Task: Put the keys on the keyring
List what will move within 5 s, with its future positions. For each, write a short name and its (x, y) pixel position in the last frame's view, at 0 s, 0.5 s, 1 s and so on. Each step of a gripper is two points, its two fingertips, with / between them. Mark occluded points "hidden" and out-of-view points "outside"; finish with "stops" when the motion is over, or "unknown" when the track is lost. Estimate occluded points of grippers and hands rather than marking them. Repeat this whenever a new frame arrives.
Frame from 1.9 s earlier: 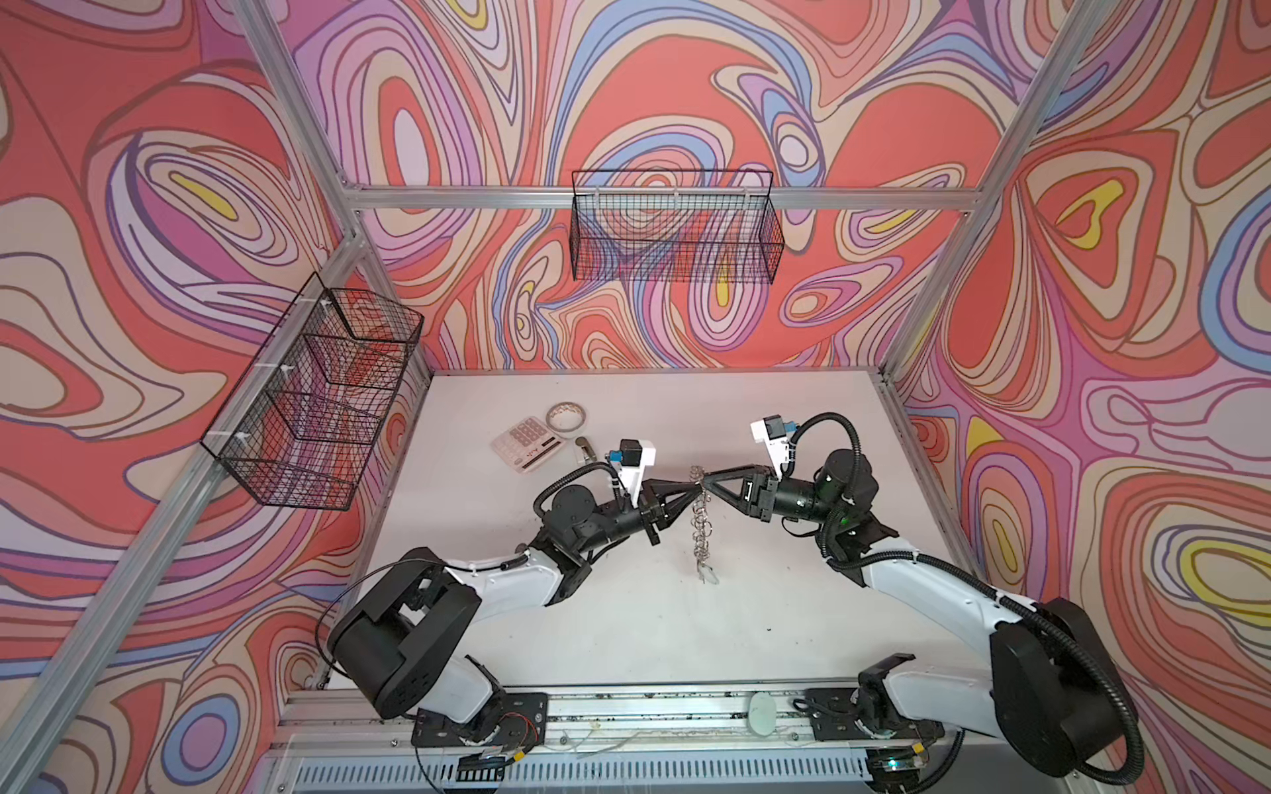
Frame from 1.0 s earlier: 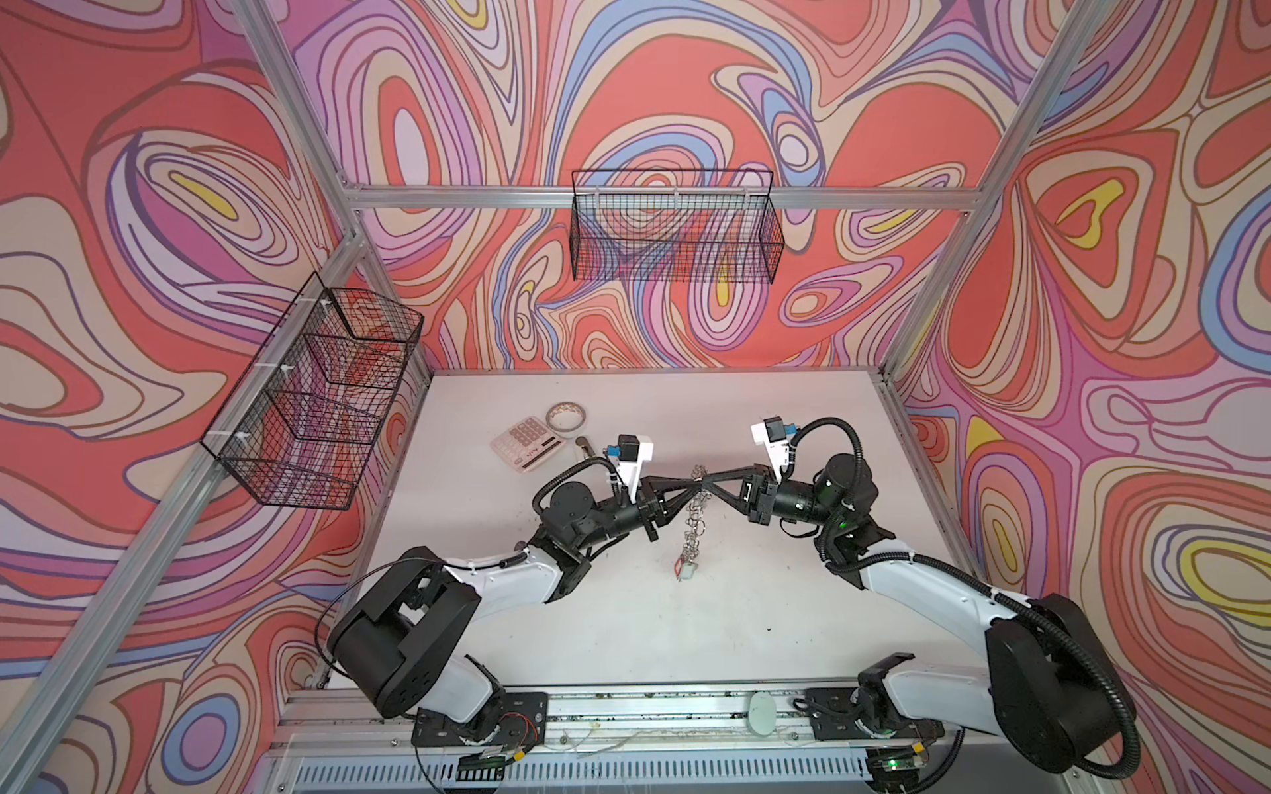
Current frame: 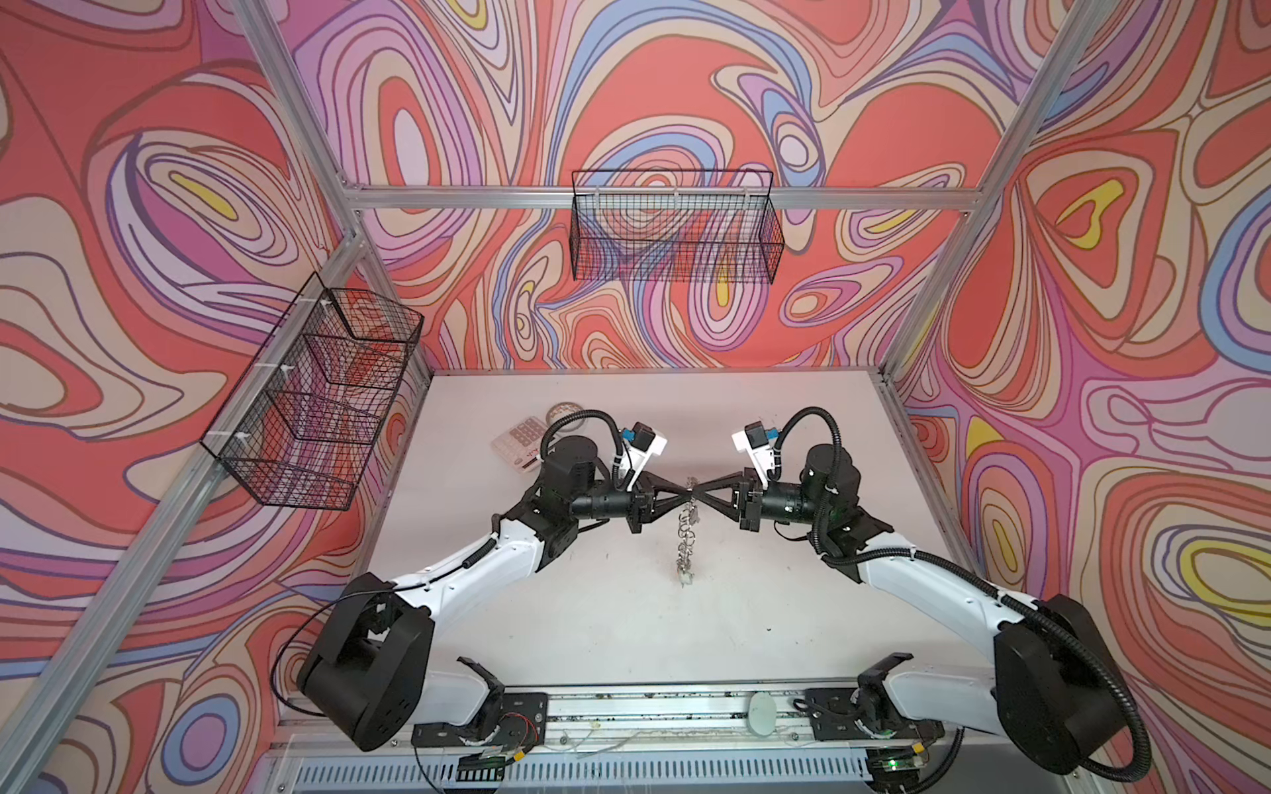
large flat metal keyring disc with small rings: (687, 522) (685, 518) (692, 517) (687, 494) (687, 507) (681, 495) (678, 508) (682, 524) (684, 535) (677, 524) (681, 524)
key with red tag: (683, 576) (675, 570) (685, 565) (683, 540) (685, 568) (681, 548) (659, 542) (687, 561) (695, 589) (667, 554) (679, 556)
key with green tag: (687, 576) (681, 570) (694, 569) (689, 544) (692, 569) (684, 551) (674, 547) (695, 560) (707, 582) (679, 554) (689, 560)
robot's left gripper: (691, 497)/(692, 497) (690, 501)/(690, 501) (690, 498)/(690, 498) (689, 479)/(689, 479) (690, 482)/(690, 482) (688, 480)/(688, 480) (685, 496)/(686, 499) (689, 508)/(691, 512) (679, 496)/(683, 504) (672, 479)/(679, 492) (682, 494)/(691, 507)
robot's right gripper: (693, 492)/(693, 492) (691, 495)/(691, 495) (710, 470)/(711, 467) (701, 482)/(702, 477) (693, 486)/(694, 482) (689, 485)/(689, 485) (686, 496)/(686, 496) stops

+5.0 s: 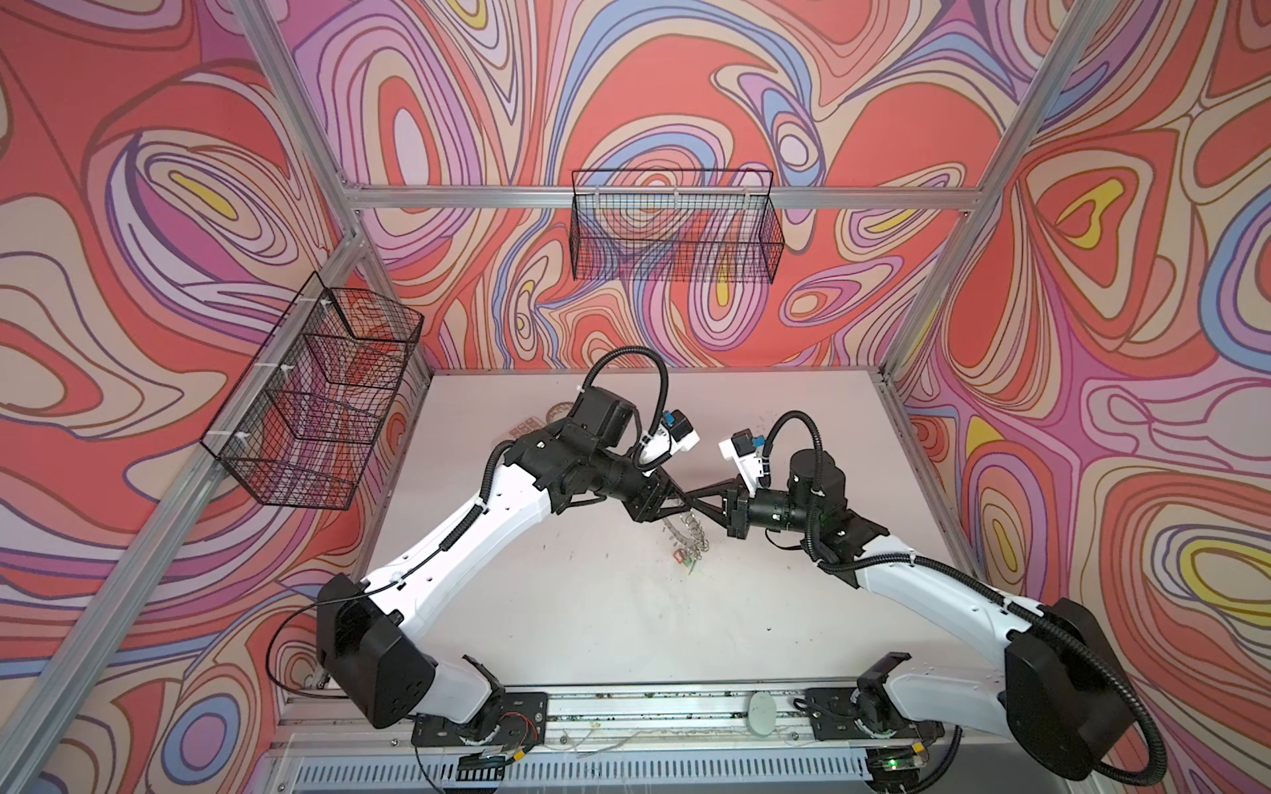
key with red tag: (679, 556) (673, 586) (657, 565) (650, 572) (656, 576) (657, 578) (655, 576) (657, 576) (662, 573) (668, 570) (674, 566)
key with green tag: (689, 560) (685, 590) (653, 572) (654, 582) (660, 590) (663, 590) (663, 590) (663, 590) (667, 584) (672, 578) (677, 571)
key with blue tag: hidden (693, 518) (688, 520) (687, 524) (683, 522) (683, 522) (683, 522) (681, 520) (677, 516) (672, 511) (670, 506)
robot's left gripper: (682, 494)/(691, 507) (682, 498)/(690, 506) (654, 499)/(664, 516) (661, 496)/(664, 523) (674, 496)/(674, 517) (676, 500)/(675, 516) (676, 504)/(676, 517) (678, 513)/(678, 513) (676, 514)/(676, 514) (668, 510)/(668, 510) (660, 488)/(660, 488)

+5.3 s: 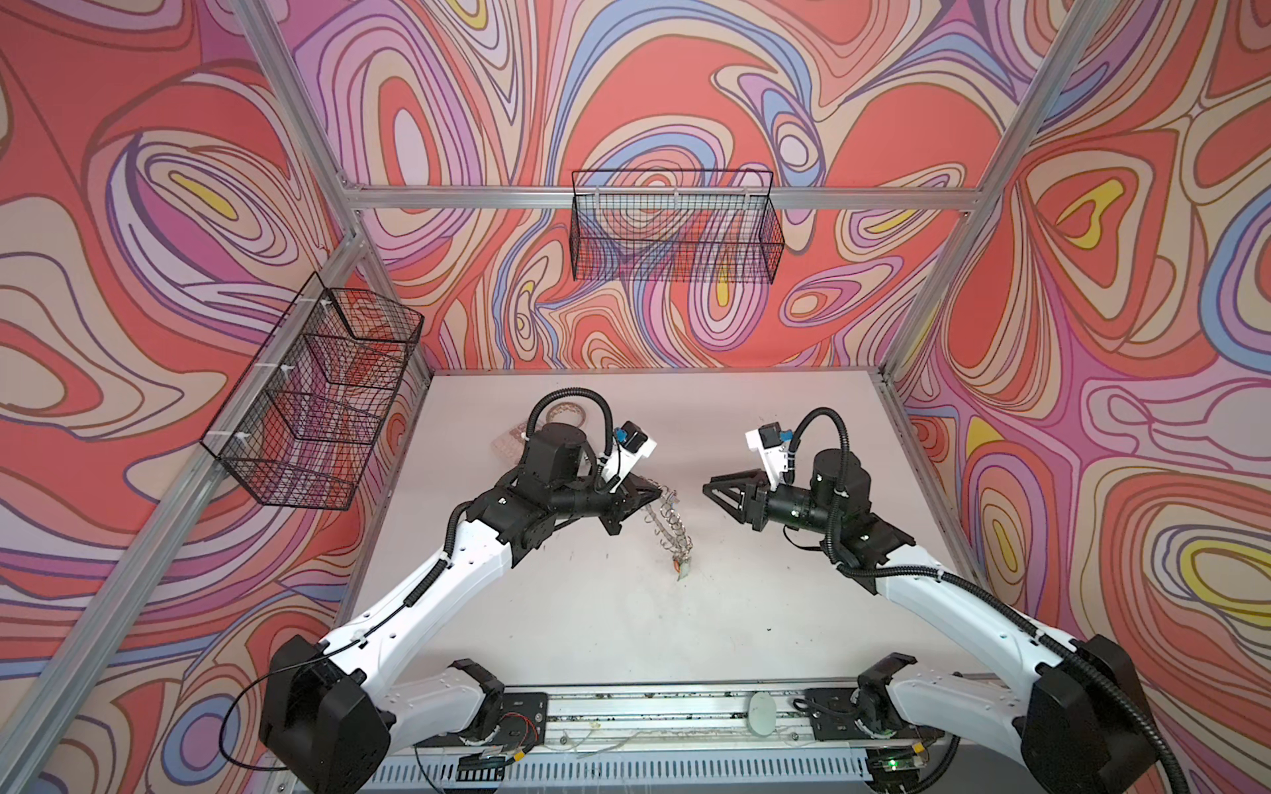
key with red tag: (679, 564) (661, 572) (661, 569) (675, 554) (649, 560) (643, 578) (686, 563) (674, 577) (678, 566) (692, 540) (705, 514)
key with green tag: (683, 570) (675, 576) (666, 576) (680, 560) (656, 568) (654, 577) (691, 566) (685, 571) (690, 563) (700, 549) (711, 536)
robot's left gripper: (660, 492)/(660, 492) (668, 498)/(668, 498) (673, 499)/(673, 499) (675, 497)/(675, 497) (677, 490)/(677, 490) (678, 492)/(678, 492) (674, 496)/(674, 496) (676, 498)/(676, 498) (672, 499)/(672, 499) (673, 492)/(673, 492) (701, 450)/(701, 450)
robot's right gripper: (703, 489)/(709, 483) (693, 496)/(706, 483) (677, 517)/(694, 499) (681, 508)/(683, 505) (680, 507)/(680, 507) (671, 511)/(671, 511) (683, 512)/(683, 512) (683, 505)/(683, 505) (702, 491)/(716, 484) (705, 491)/(743, 477) (719, 480)/(759, 470)

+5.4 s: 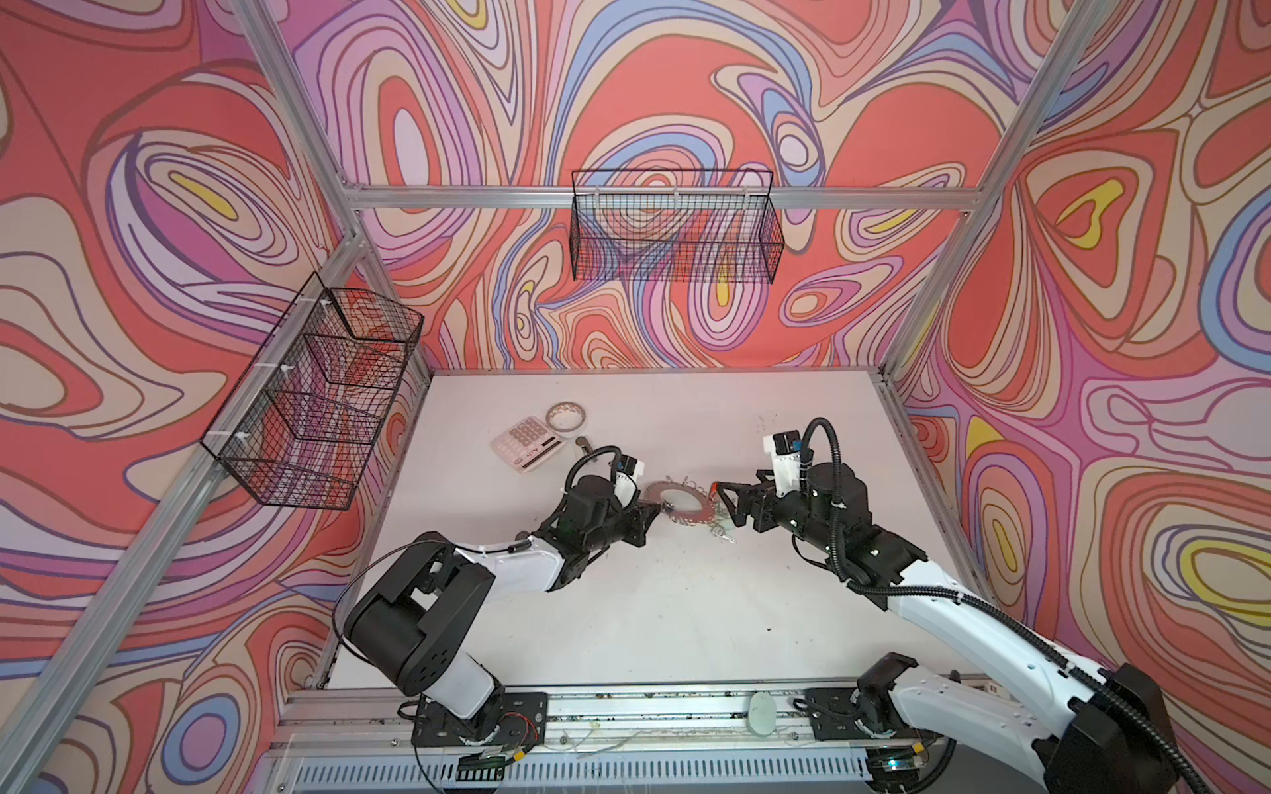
robot's left gripper: (657, 506)/(660, 507) (556, 453)/(601, 450) (449, 505)/(498, 486) (472, 496)/(519, 489) (475, 484)/(523, 478) stops
robot's right gripper: (718, 485)/(756, 474) (759, 442)/(798, 442) (827, 440)/(871, 457) (828, 465)/(874, 481) (813, 458)/(859, 469) stops

